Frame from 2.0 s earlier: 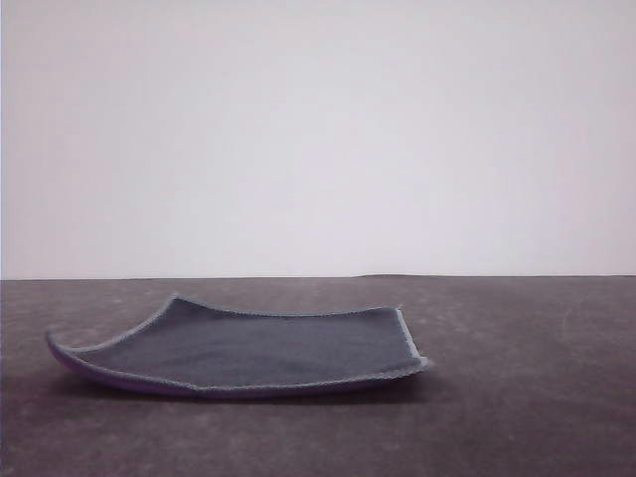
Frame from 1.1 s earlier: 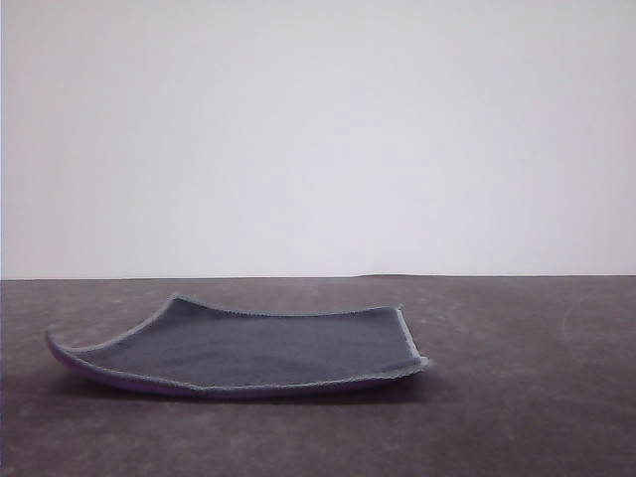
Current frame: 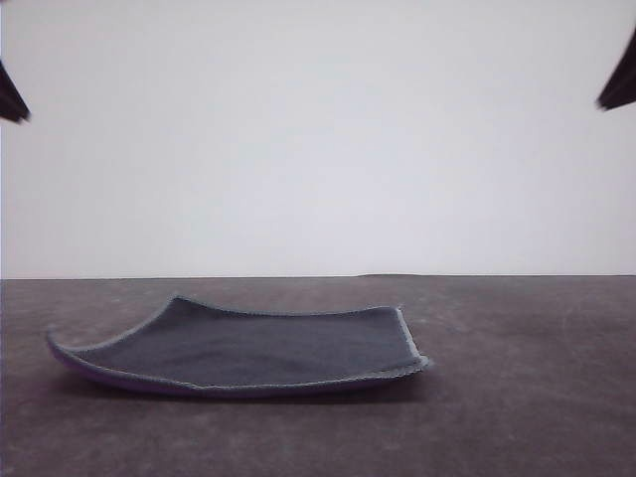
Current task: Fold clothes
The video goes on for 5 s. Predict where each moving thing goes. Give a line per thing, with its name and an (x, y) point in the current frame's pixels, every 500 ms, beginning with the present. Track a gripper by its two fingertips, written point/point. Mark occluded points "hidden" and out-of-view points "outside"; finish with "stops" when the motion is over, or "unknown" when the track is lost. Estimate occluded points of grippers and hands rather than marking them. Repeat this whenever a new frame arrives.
purple and gray cloth: (246, 351) (246, 351) (246, 351) (246, 351) (246, 351) (246, 351) (246, 351) (249, 343) (252, 335) (251, 333) (248, 338)
robot's left gripper: (18, 111)/(18, 111) (79, 216)/(79, 216) (70, 233)/(103, 211) (79, 230)/(112, 206) (119, 282)/(150, 259) (149, 317)/(178, 295) (181, 318)/(208, 294) (194, 306)/(194, 306) (170, 298)/(170, 298) (139, 291)/(139, 291) (120, 292)/(128, 281)
robot's right gripper: (598, 97)/(599, 97) (502, 212)/(503, 212) (466, 210)/(511, 243) (458, 204)/(502, 238) (406, 240)/(445, 277) (369, 267)/(404, 303) (357, 288)/(383, 315) (364, 302)/(364, 302) (366, 274)/(366, 274) (377, 293)/(378, 294) (377, 293)/(383, 307)

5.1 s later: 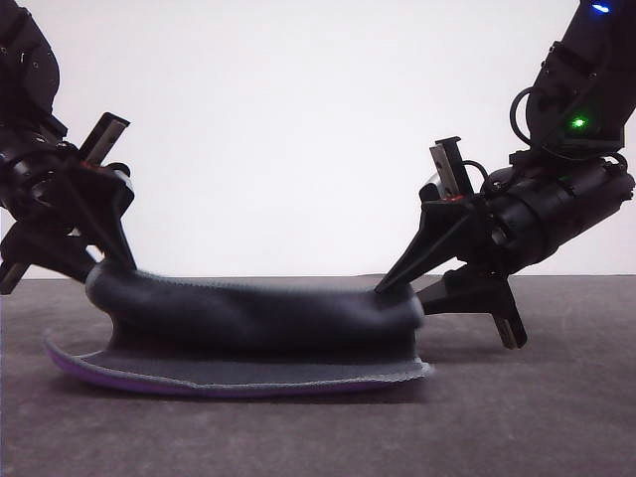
purple and gray cloth: (247, 339) (242, 359) (242, 359) (242, 359) (242, 359) (242, 359) (243, 359) (238, 357) (213, 352) (183, 336) (160, 327)
robot's left gripper: (112, 297)/(130, 273) (98, 293)/(121, 261) (98, 271)/(119, 245) (32, 93)/(55, 78) outside outside stops
robot's right gripper: (376, 290)/(385, 310) (371, 266)/(388, 312) (420, 203)/(443, 238) (500, 36)/(527, 69) (490, 199)/(533, 241) (401, 312)/(449, 370) (374, 314)/(407, 357) (380, 331)/(380, 331) (302, 276)/(302, 276) (148, 265)/(148, 265) (95, 265)/(102, 277)

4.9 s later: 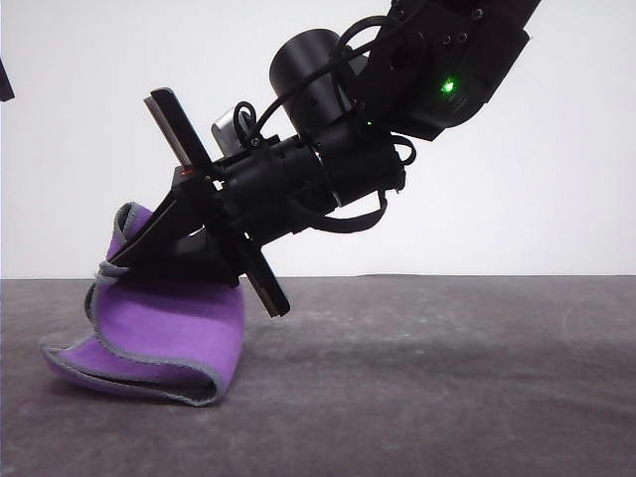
purple and gray cloth: (159, 323) (166, 344) stops
robot's left gripper: outside outside outside/(4, 99) outside/(9, 96) outside/(8, 97) outside outside outside outside outside outside
robot's right gripper: (99, 272)/(99, 272) (82, 248)/(111, 291) (197, 231)/(231, 267) (485, 201)/(522, 215) (570, 164)/(605, 174) (591, 171)/(592, 171) (584, 166)/(585, 166) stops

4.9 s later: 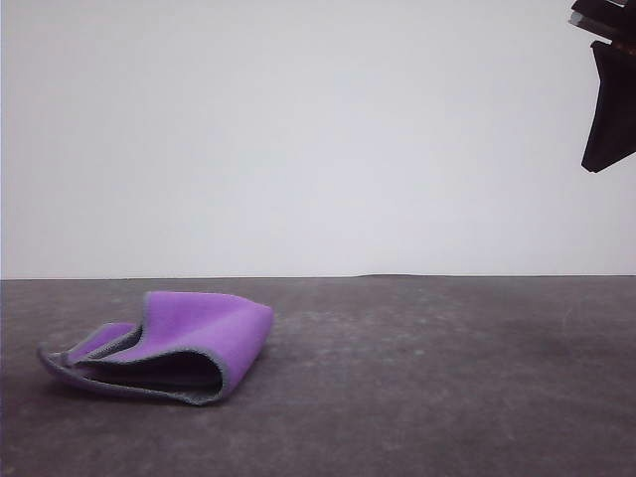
robot's right gripper: (583, 165)/(584, 165) (584, 164)/(585, 164) outside outside outside outside stops

